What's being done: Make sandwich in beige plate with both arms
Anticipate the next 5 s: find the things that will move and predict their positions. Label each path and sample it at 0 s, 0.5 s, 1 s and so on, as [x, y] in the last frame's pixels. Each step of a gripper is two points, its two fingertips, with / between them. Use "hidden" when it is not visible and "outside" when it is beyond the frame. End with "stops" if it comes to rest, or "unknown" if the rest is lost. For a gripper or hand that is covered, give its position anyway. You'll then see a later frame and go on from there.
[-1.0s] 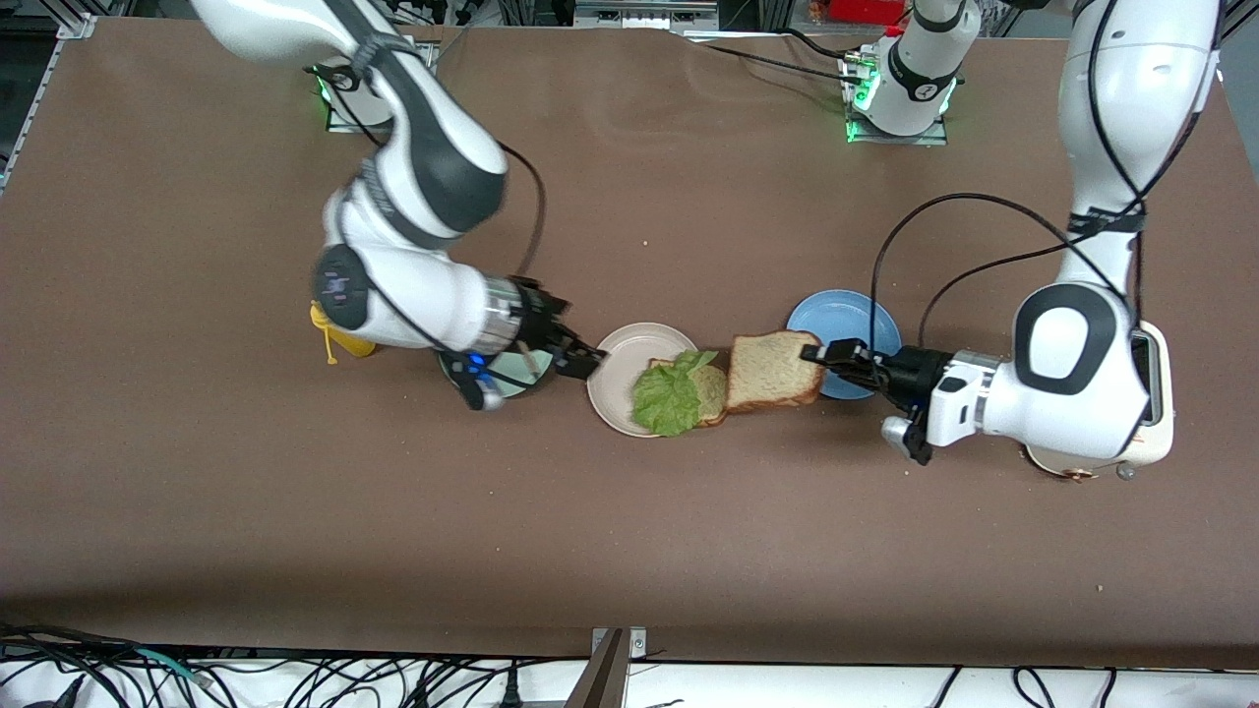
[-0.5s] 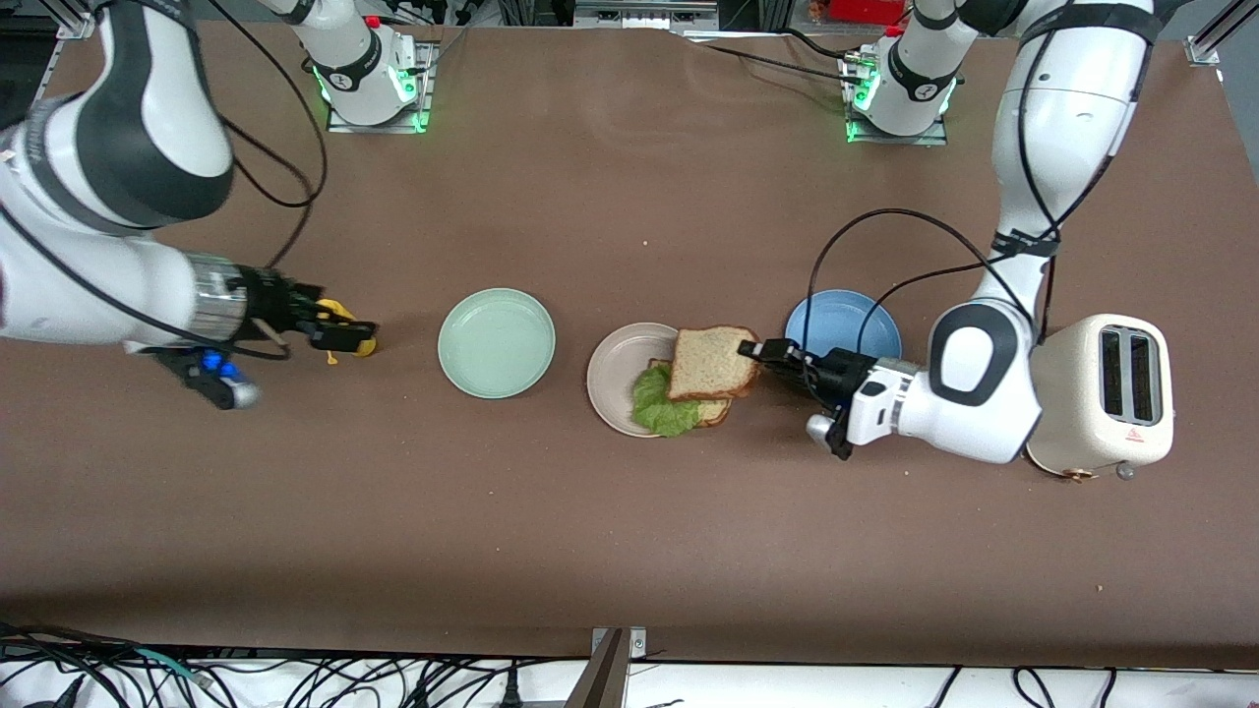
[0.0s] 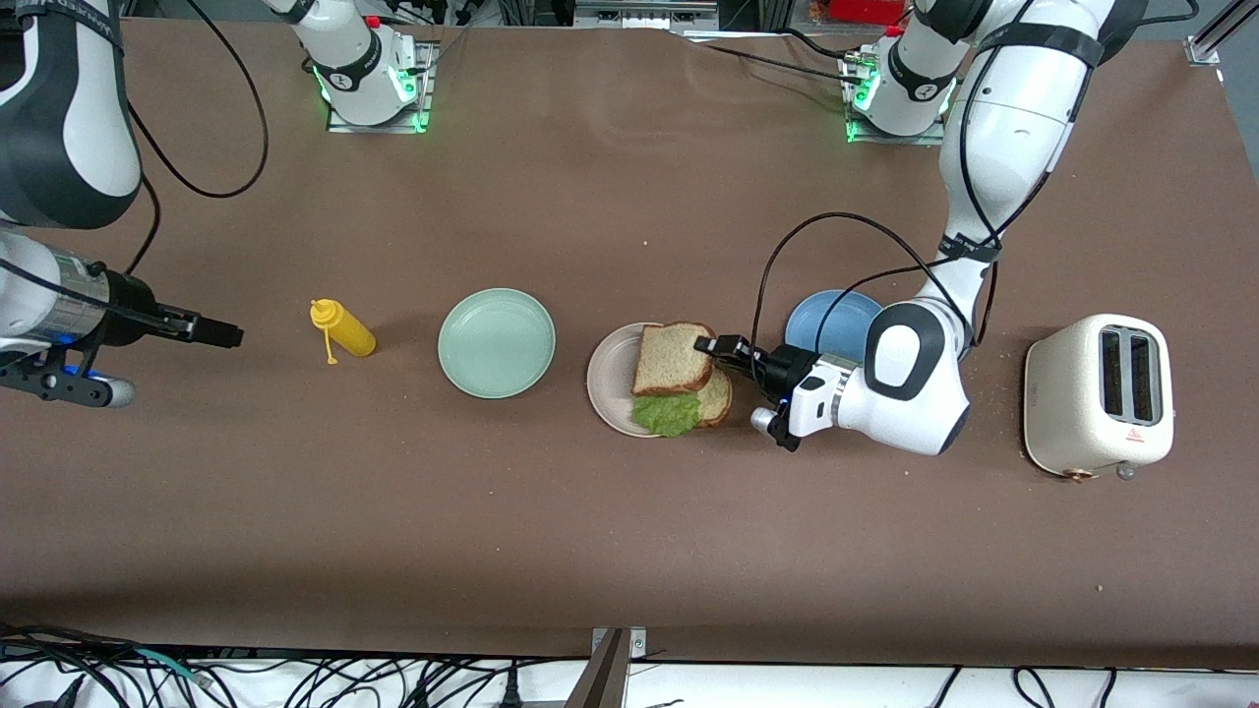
robot's left gripper: [697, 342]/[699, 344] [696, 343]/[698, 345] [692, 350]/[708, 366] [733, 378]/[752, 396] [834, 413]/[860, 430] [946, 396]/[991, 418] [1028, 361]/[1087, 385] [1071, 338]/[1142, 354] [1076, 277]/[1155, 287] [1120, 198]/[1206, 208] [1131, 206]/[1220, 212]
robot's right gripper: [176, 321]/[239, 337] [135, 316]/[207, 328] [89, 290]/[165, 304] [99, 290]/[173, 304] stops

